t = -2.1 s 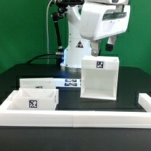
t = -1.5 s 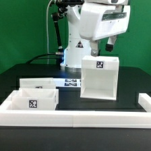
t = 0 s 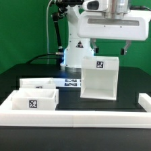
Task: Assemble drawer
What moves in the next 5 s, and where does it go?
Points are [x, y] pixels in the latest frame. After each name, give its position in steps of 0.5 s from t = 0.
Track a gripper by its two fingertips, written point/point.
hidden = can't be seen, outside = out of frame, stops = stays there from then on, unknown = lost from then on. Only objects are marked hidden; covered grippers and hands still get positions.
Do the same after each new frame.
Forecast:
white drawer housing: [100, 77] [100, 77] [100, 77] [99, 77] [98, 78] [99, 79] [101, 80] [106, 83] [110, 86] [117, 90] [117, 89]
gripper: [98, 53]/[120, 54] [102, 56]/[123, 58] [103, 60]/[124, 61] [107, 63]/[123, 64] [114, 63]/[115, 63] [114, 63]/[115, 63] [119, 66]/[120, 66] [129, 70]/[130, 70] [129, 70]/[131, 70] [136, 73]/[138, 73] [138, 73]/[139, 72]

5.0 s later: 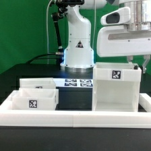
white drawer housing: [117, 89] [117, 87] [122, 87] [125, 87] [129, 89] [132, 91] [133, 92] stops
gripper: [138, 73]/[139, 72] [136, 74]/[138, 74] [137, 73]/[138, 73] [136, 74]/[137, 75] [136, 76]/[137, 76] [141, 79]/[141, 80] [139, 79]/[144, 80] [135, 68]/outside [129, 64]/[149, 64] [121, 65]/[150, 64] [118, 65]/[148, 63]

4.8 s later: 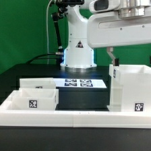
gripper: [120, 65]/[149, 63] [96, 65]/[124, 63] [67, 69]/[94, 67] [60, 72]/[87, 70] [42, 86]/[68, 86] [43, 87]/[68, 87] [40, 92]/[64, 92] [42, 94]/[66, 94] [43, 102]/[67, 101] [44, 103]/[67, 103] [54, 103]/[57, 103]

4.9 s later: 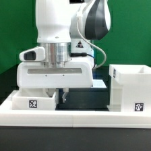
white drawer with knob: [35, 100] [39, 98] [44, 96] [47, 96] [50, 96] [59, 96] [68, 97] [76, 98] [86, 99] [95, 101] [97, 102]
gripper: [52, 103]/[59, 103] [55, 103]/[56, 103] [62, 98]/[63, 98] [62, 97]/[63, 97] [61, 95]/[63, 95] [60, 95]/[61, 95] [66, 96]/[67, 96] [77, 96]/[77, 96] [77, 97]/[77, 96] [84, 99]/[84, 98] [85, 100]/[85, 99]

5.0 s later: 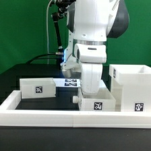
white drawer with knob: [97, 102] [99, 103] [101, 104] [101, 104] [101, 104] [101, 104] [103, 104] [105, 104] [107, 104] [109, 105] [108, 105]
gripper: [85, 100]/[85, 99] [88, 102]/[88, 101] [89, 102]/[89, 101] [89, 103]/[89, 102] [89, 103]/[89, 102] [89, 103]/[89, 102] [92, 103]/[91, 102] [91, 103]/[91, 102] [96, 103]/[95, 103] [95, 105]/[93, 101] [97, 101]/[93, 94]

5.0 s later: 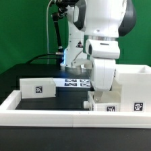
white drawer with knob: [108, 105] [108, 105] [108, 105] [108, 105] [108, 105] [108, 105] [108, 105] [109, 105] [110, 105] [112, 105] [114, 105]
gripper: [97, 101]/[93, 94] [94, 92]/[91, 85] [85, 99]/[82, 91] [78, 106]/[74, 96] [77, 107]/[73, 97] [69, 108]/[66, 98] [80, 107]/[76, 97] [87, 107]/[82, 97] [90, 108]/[87, 97] [90, 108]/[89, 98] [94, 110]/[90, 99]

